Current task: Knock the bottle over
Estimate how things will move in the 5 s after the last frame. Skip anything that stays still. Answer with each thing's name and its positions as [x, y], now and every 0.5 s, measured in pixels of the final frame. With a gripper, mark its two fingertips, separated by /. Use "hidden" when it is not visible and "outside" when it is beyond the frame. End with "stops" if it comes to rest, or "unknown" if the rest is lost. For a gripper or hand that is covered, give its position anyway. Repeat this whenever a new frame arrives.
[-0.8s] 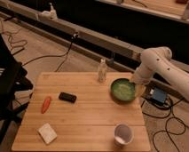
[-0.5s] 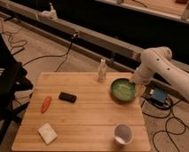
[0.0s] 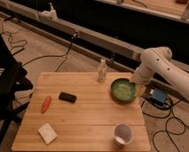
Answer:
robot's right gripper: [137, 98]/[131, 82] [137, 98]/[131, 82] [137, 98]/[131, 82] [137, 98]/[131, 82] [135, 94]/[132, 85] [127, 82]/[127, 81] [121, 70]/[121, 69] [122, 70]/[122, 69] [120, 68]/[120, 67] [114, 65]/[114, 64] [106, 66]/[106, 65]

